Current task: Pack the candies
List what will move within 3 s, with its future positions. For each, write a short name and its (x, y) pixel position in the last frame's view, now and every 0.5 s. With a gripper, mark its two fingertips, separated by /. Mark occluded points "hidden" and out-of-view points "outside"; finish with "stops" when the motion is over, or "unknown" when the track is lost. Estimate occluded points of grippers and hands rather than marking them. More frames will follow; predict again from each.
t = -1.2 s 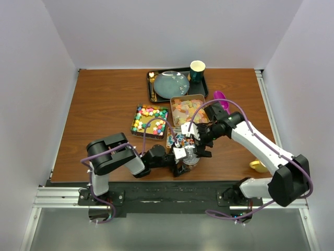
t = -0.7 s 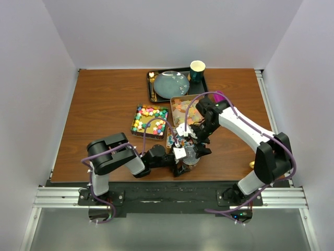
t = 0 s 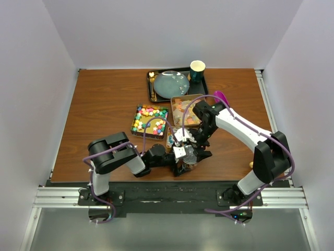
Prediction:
robot's left gripper: (186, 154)/(190, 169) (186, 154)/(191, 169) (187, 154)/(191, 168) (187, 154)/(191, 168) (187, 154)/(191, 168) (187, 153)/(191, 169) (171, 161)/(175, 177)
robot's right gripper: (197, 162)/(187, 146) (203, 164)/(195, 147) (207, 168)/(201, 151) (198, 160)/(193, 143) (196, 161)/(188, 146) (194, 164)/(190, 148) (196, 165)/(192, 148)

